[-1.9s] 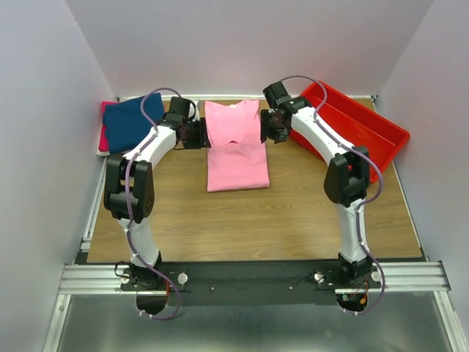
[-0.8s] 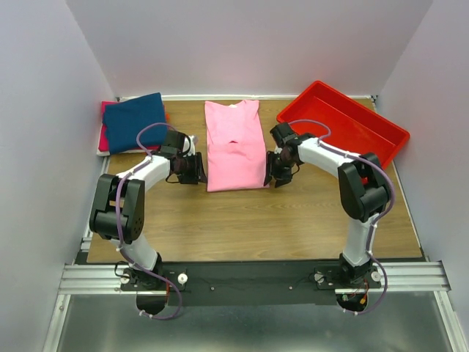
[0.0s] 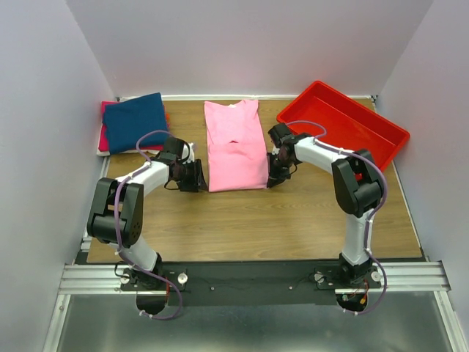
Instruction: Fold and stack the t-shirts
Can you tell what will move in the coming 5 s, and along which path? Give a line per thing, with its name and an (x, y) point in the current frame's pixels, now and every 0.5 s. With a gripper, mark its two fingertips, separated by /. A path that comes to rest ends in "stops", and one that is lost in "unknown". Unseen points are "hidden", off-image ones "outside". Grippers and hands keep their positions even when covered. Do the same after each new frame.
pink t-shirt: (236, 146) (236, 146) (236, 146) (235, 147) (234, 149) (234, 157) (233, 170) (234, 169) (237, 166) (236, 161) (235, 158)
robot's left gripper: (199, 190)/(208, 188) (204, 190)/(212, 188) (208, 189)/(216, 187) (215, 191)/(215, 191) (210, 192)/(210, 192) (206, 188)/(206, 188) (201, 198)/(201, 198) (207, 177)/(207, 177) (207, 156)/(207, 156) (208, 145)/(208, 145) (199, 145)/(206, 142)
robot's right gripper: (268, 187)/(268, 187) (268, 186)/(268, 186) (268, 186)/(268, 186) (267, 186)/(267, 186) (269, 187)/(269, 187) (273, 184)/(273, 184) (273, 190)/(273, 190) (269, 166)/(269, 166) (269, 141)/(269, 141) (266, 129)/(266, 129) (256, 127)/(261, 127)

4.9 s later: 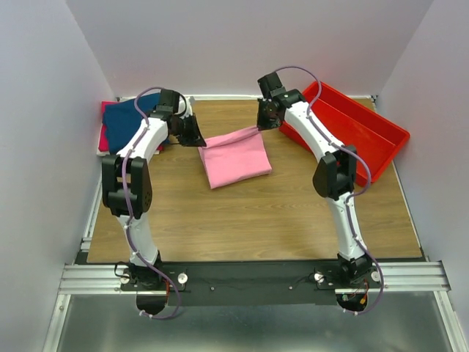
pink t-shirt: (235, 158) (236, 158) (236, 158) (236, 158) (236, 158) (235, 160) (225, 154) (211, 144) (192, 128) (169, 113) (156, 104)
robot's left gripper: (204, 145)/(205, 145) (192, 148)/(207, 141) (197, 165)/(211, 159) (198, 162)/(212, 156) (201, 156)/(214, 151) (217, 156)/(229, 152) (221, 157)/(222, 157) (197, 134)/(198, 134) (185, 117)/(186, 117) (166, 104)/(168, 105) (147, 88)/(149, 88)
robot's right gripper: (261, 129)/(261, 129) (251, 129)/(266, 130) (249, 145)/(263, 145) (248, 151)/(262, 151) (248, 155)/(261, 155) (242, 159)/(254, 159) (242, 162)/(254, 161) (248, 157)/(262, 156) (251, 159)/(265, 157) stops

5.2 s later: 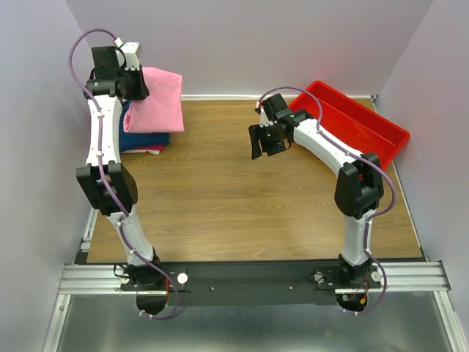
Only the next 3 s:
pink t-shirt: (154, 102) (144, 111) (139, 122) (131, 128) stops
robot's left gripper: (145, 92)/(146, 92) (135, 101)/(137, 101) (110, 110)/(130, 108) (106, 104)/(130, 100) (159, 106)/(184, 105) (166, 127)/(191, 125) (163, 126)/(189, 125)
robot's right gripper: (253, 158)/(267, 155) (253, 158)/(267, 155) (252, 159)/(267, 156) (253, 158)/(269, 155) (264, 146)/(282, 145) (283, 141)/(302, 142) (296, 149)/(315, 153)

